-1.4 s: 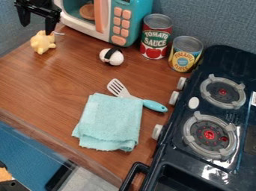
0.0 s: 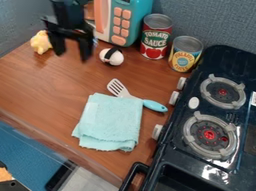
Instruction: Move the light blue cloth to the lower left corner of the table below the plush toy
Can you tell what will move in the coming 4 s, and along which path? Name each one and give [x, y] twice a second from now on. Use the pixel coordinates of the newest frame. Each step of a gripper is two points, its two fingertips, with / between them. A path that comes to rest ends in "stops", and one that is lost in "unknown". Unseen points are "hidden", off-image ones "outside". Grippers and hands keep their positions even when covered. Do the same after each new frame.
light blue cloth: [110, 122] [110, 122] [110, 121] [109, 120] [90, 101] [58, 83] [26, 75] [18, 80] [22, 77]
spatula with blue handle: [135, 97] [135, 97] [135, 97] [135, 97] [134, 90] [132, 87] stops
black robot gripper: [59, 55]/[85, 61] [100, 91]/[122, 105] [100, 101]/[122, 116] [101, 111]/[121, 128] [80, 96]/[103, 108] [47, 80]/[72, 86] [15, 72]/[41, 74] [5, 76]/[33, 78] [8, 59]/[36, 61]

